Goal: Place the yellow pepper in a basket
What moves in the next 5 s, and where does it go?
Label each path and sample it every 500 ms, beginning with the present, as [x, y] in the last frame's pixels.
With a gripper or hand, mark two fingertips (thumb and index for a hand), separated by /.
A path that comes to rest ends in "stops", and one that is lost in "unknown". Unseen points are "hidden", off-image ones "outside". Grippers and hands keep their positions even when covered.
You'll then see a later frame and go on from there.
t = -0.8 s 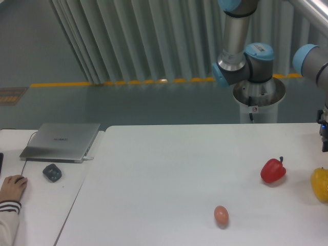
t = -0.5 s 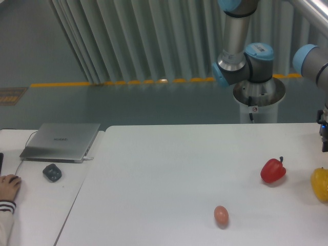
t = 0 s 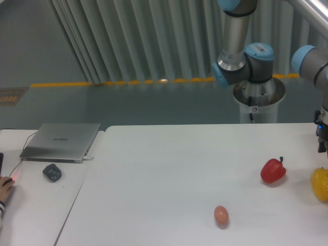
yellow bell pepper: [322, 184] [322, 184] [322, 184] [322, 184] [322, 184] [322, 184] [322, 184] [322, 184] [323, 185] [323, 183] [312, 172]
human hand: [0, 181]/[2, 177] [0, 193]/[1, 188] [2, 183]/[7, 179] [4, 179]/[11, 174] [5, 179]/[11, 174] [4, 179]/[10, 175] [4, 179]/[10, 175] [4, 179]/[11, 174] stops
gripper: outside/[323, 152] [327, 167]/[312, 146] [318, 166]/[300, 147] outside/[316, 161] outside/[315, 172] outside/[317, 182] outside/[314, 183] outside/[314, 186] outside/[313, 187] outside/[322, 188] [317, 177]/[306, 175]

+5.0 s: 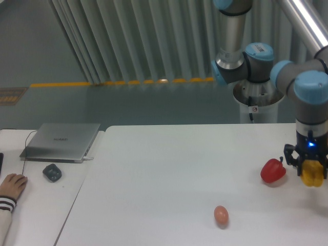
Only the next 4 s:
human hand: [6, 178]/[13, 174] [2, 179]/[6, 174] [3, 179]/[9, 174] [7, 179]/[16, 174] [7, 179]/[16, 174] [7, 179]/[16, 174] [7, 179]/[16, 174] [6, 178]/[14, 173] [5, 178]/[13, 174]
gripper: [317, 177]/[306, 175] outside/[322, 157] outside outside outside outside outside outside outside

